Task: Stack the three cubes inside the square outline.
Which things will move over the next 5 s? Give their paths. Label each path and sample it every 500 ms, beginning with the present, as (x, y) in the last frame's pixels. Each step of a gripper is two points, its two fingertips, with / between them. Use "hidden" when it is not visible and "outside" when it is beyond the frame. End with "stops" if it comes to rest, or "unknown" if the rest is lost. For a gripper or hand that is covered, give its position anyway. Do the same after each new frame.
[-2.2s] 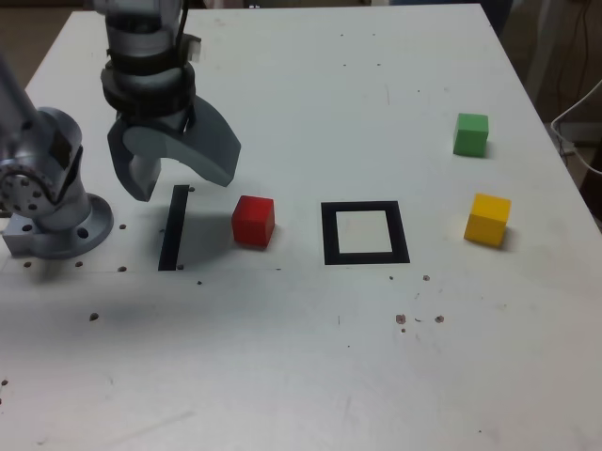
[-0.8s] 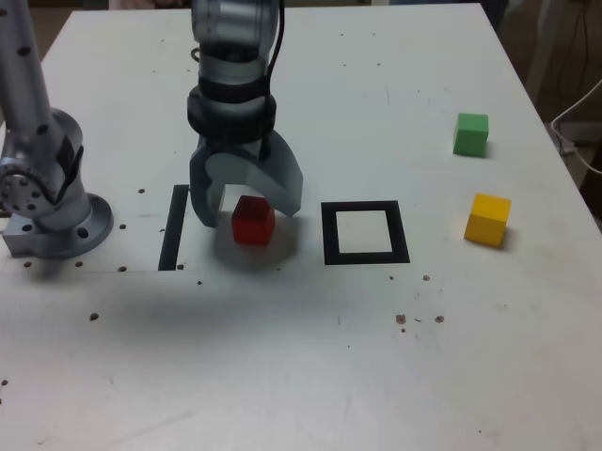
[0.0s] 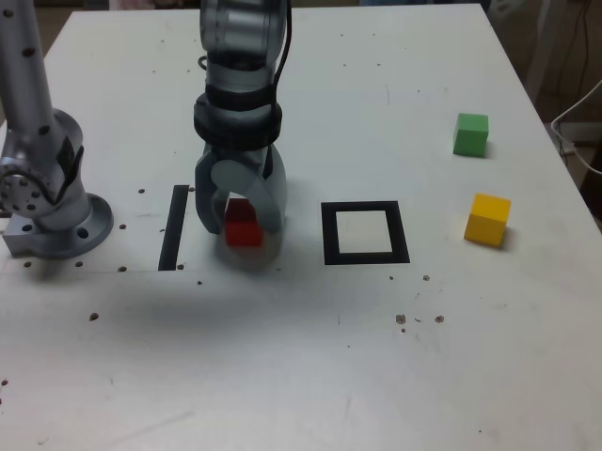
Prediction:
red cube: (244, 223) (271, 203) (348, 194) (349, 208) (358, 203) (358, 210) (357, 214) stops
gripper: (237, 225)/(230, 224) (266, 205)/(261, 204) (341, 194)/(336, 193) (344, 208)/(337, 207) (353, 204)/(346, 204) (362, 213)/(344, 211) (413, 217)/(336, 208) (432, 195)/(348, 188) (452, 159)/(362, 161) (529, 159)/(434, 157) (531, 212)/(451, 201)

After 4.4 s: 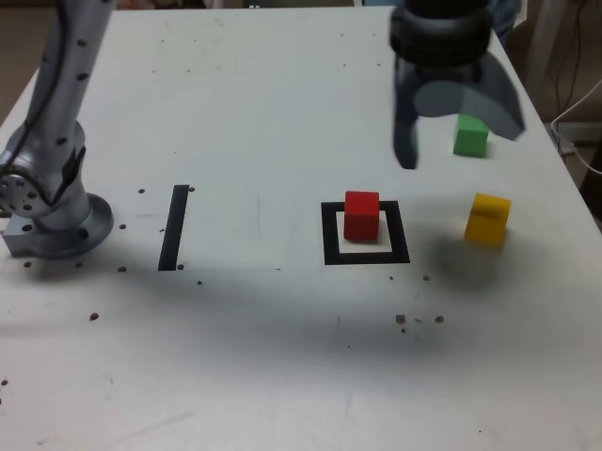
yellow cube: (487, 220) (487, 220) (487, 220) (481, 215) (449, 192) (417, 169) (377, 160) (349, 171) (355, 177) (357, 184) (359, 190)
gripper: (509, 154)/(416, 152) (535, 208)/(452, 198) (518, 224)/(450, 213) (504, 225)/(457, 218) (487, 226)/(464, 223) (460, 195)/(438, 193) (372, 160)/(351, 158) (359, 175)/(338, 174) (369, 181)/(348, 180) (376, 188)/(349, 186) (412, 197)/(345, 192)

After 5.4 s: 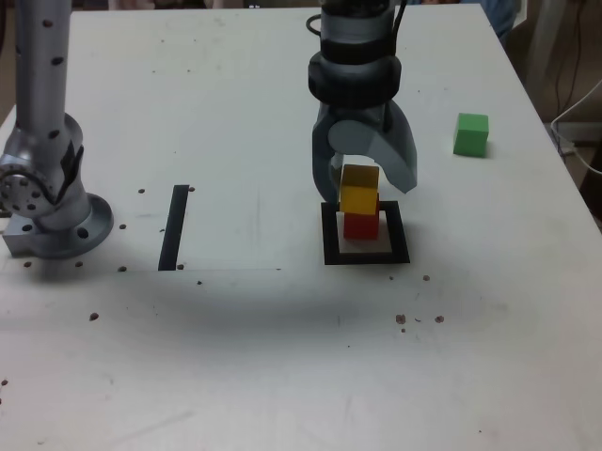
green cube: (471, 135) (471, 135) (471, 135) (471, 135) (471, 135) (471, 135) (471, 135) (471, 135) (468, 136) (451, 113) (382, 96)
gripper: (426, 195)/(341, 188) (410, 126)/(324, 121) (434, 80)/(349, 77) (504, 80)/(421, 79) (521, 112)/(445, 109) (524, 130)/(453, 127) (507, 140)/(447, 135) (484, 140)/(456, 138) (475, 143)/(457, 142) (461, 124)/(443, 123) (402, 95)/(382, 94)

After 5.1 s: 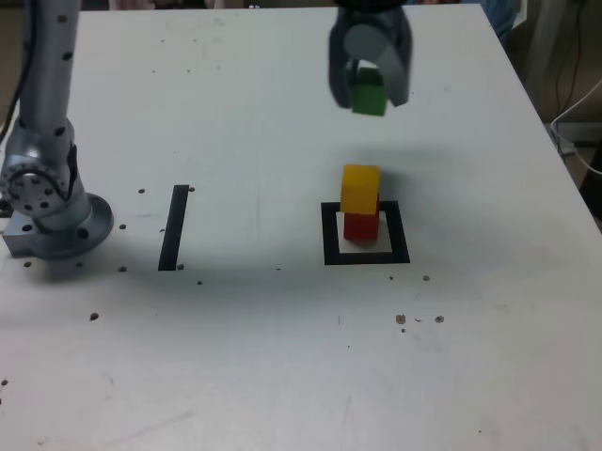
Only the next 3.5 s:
green cube: (369, 92) (327, 126) (344, 148) (353, 157) (357, 160) stops
gripper: (385, 100)/(366, 98) (341, 135)/(321, 132) (359, 157)/(338, 154) (378, 169)/(349, 165) (420, 173)/(333, 159) (402, 162)/(314, 147) (319, 164)/(232, 145) (252, 211)/(171, 191)

